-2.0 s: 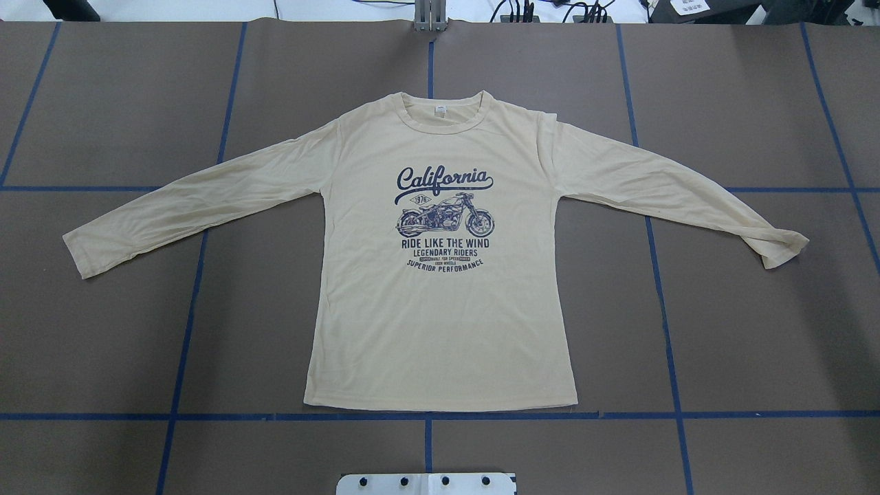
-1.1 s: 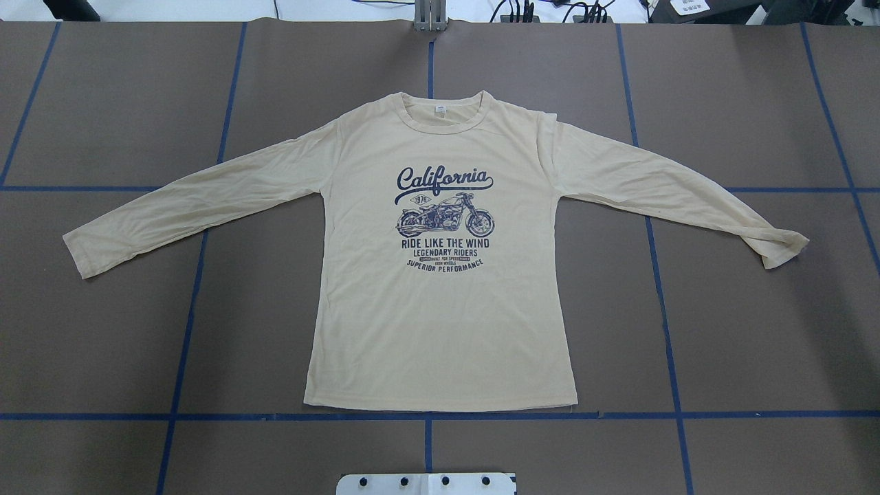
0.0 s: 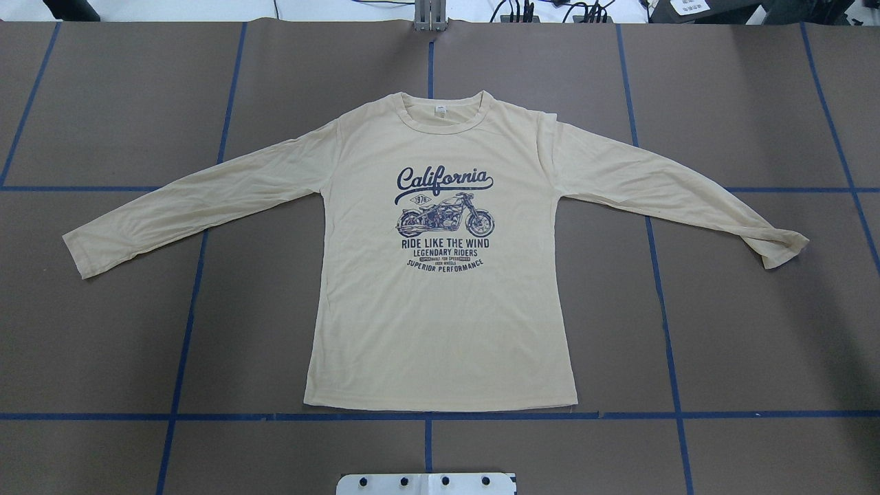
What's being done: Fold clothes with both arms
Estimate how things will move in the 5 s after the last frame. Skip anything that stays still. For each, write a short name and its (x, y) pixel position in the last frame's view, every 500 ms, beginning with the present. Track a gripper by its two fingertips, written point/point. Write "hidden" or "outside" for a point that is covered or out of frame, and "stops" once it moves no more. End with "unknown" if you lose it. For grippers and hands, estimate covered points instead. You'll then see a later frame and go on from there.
robot's right gripper: outside outside outside (805, 217)/(850, 205) (785, 227)/(824, 215) (779, 235)/(812, 224) (786, 241)/(809, 233) (793, 242)/(801, 239) (789, 229)/(790, 229) (796, 162)/(797, 162) (684, 75)/(685, 75)

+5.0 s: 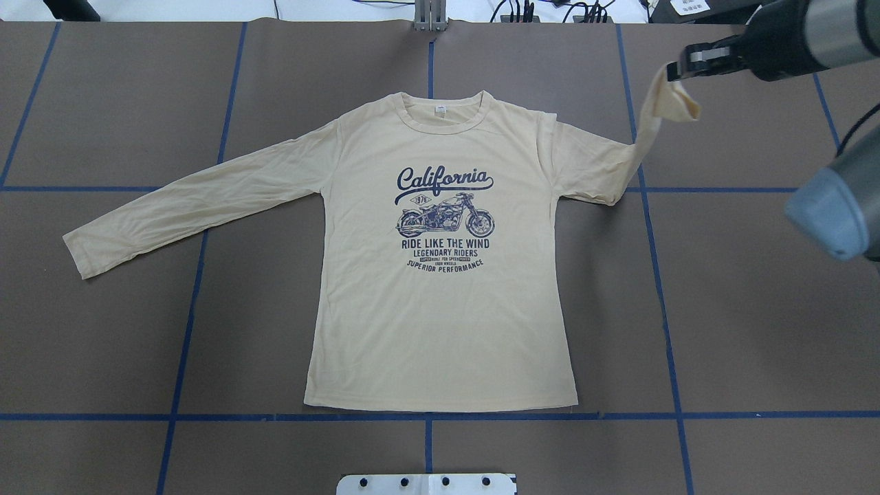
cream long-sleeve printed shirt: (424, 241) (412, 243) (404, 246) stops
robot's left gripper: outside outside outside outside outside outside outside/(30, 166) (36, 173)/(79, 192) (50, 197)/(92, 214) (51, 213)/(85, 227) (52, 221)/(80, 232)
robot's right gripper: (666, 74)/(667, 74) (467, 80)/(468, 80) (364, 121)/(365, 121) (315, 129)/(336, 133) (302, 116)/(357, 125) (414, 94)/(471, 97) (616, 123)/(674, 112) (787, 162)/(841, 146) (856, 184)/outside stops

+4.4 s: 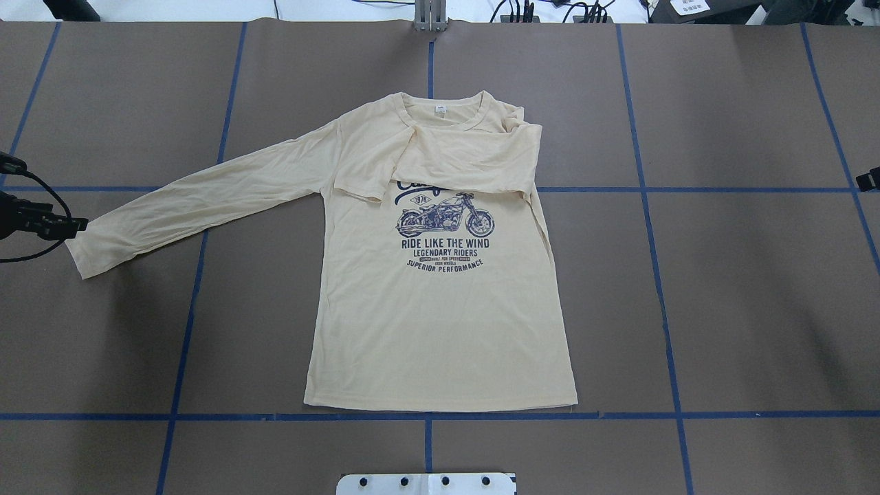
cream long-sleeve printed shirt: (400, 247) (400, 247) (400, 247) (400, 247) (400, 247) (400, 247) (400, 247) (410, 246) (421, 248) (432, 250) (435, 251)
robot's left gripper: (51, 210)/(87, 225) (52, 219)/(80, 231) (58, 227)/(85, 239) (63, 234)/(88, 245) (64, 236)/(86, 246) (78, 239)/(79, 239) (89, 234)/(90, 235) (158, 186)/(159, 186) (285, 139)/(286, 140) (447, 128)/(448, 128) (501, 141)/(502, 141)

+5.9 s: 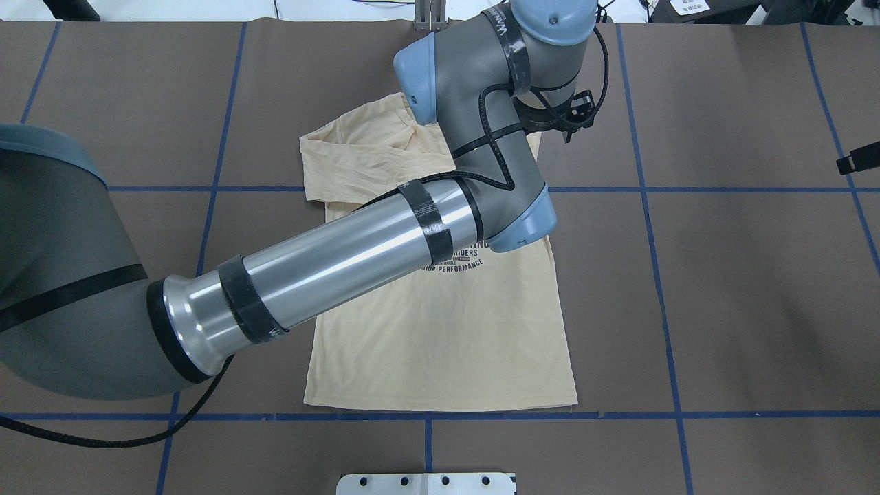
robot's left gripper: (506, 149)/(561, 138) (419, 184)/(474, 184) (305, 252)/(361, 260) (278, 330)/(335, 335) (288, 377)/(336, 377) (297, 382)/(335, 382) (303, 387)/(332, 387) (301, 389)/(329, 389) (305, 392)/(323, 392) stops
robot's right gripper: (837, 169)/outside (738, 195)/(795, 190) (628, 280)/(687, 280) (591, 338)/(649, 338) (584, 346)/(642, 345) stops

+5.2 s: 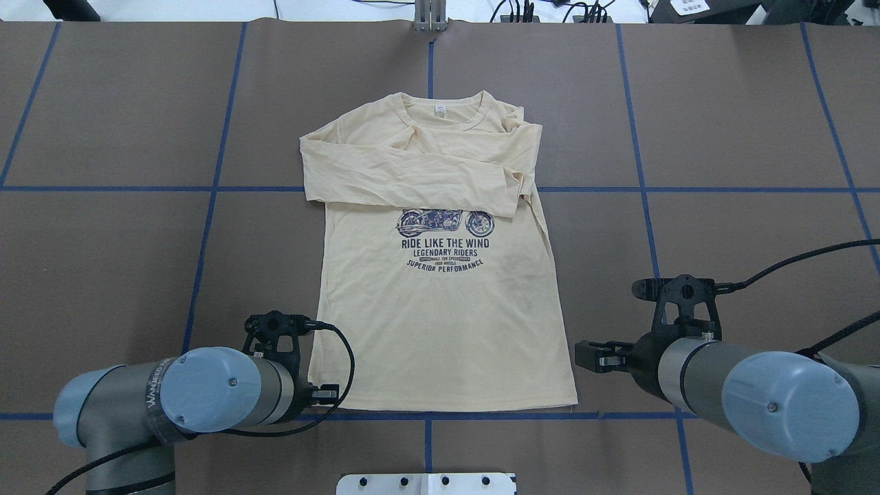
robot's right gripper: (582, 348)/(641, 347) (582, 348)/(641, 347) (582, 348)/(641, 347) (580, 350)/(638, 349) (546, 352)/(601, 351) (549, 383)/(578, 382) (556, 389)/(577, 388) (558, 389)/(578, 388) (558, 392)/(578, 391) (559, 393)/(575, 391) (567, 392)/(568, 392)

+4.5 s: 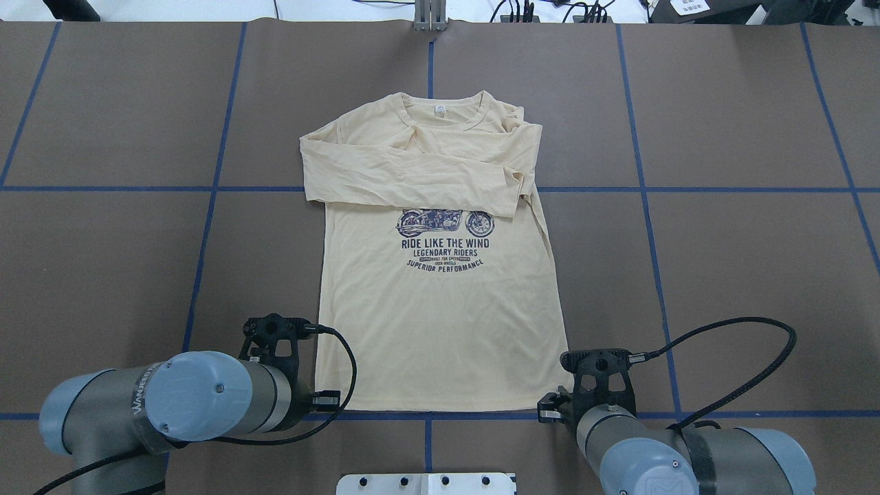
cream long-sleeve printed shirt: (437, 253) (437, 253) (435, 287) (432, 324) (427, 325) (422, 293) (420, 277) (419, 267) stops
robot's left gripper: (318, 401)/(319, 401) (319, 400)/(319, 400) (316, 411)/(317, 411) (282, 471)/(283, 471) (298, 437)/(299, 437) (299, 317)/(300, 317) (280, 241)/(281, 241) (296, 213)/(297, 213) (297, 206)/(298, 206) (276, 188)/(311, 193) (262, 235)/(313, 240)
robot's right gripper: (559, 393)/(575, 391) (568, 392)/(568, 392) (566, 392)/(566, 392) (593, 460)/(593, 460) (549, 389)/(549, 389) (534, 274)/(534, 274) (539, 209)/(540, 209) (526, 196)/(526, 196) (520, 189)/(530, 190) (520, 166)/(564, 170) (535, 165)/(587, 168)

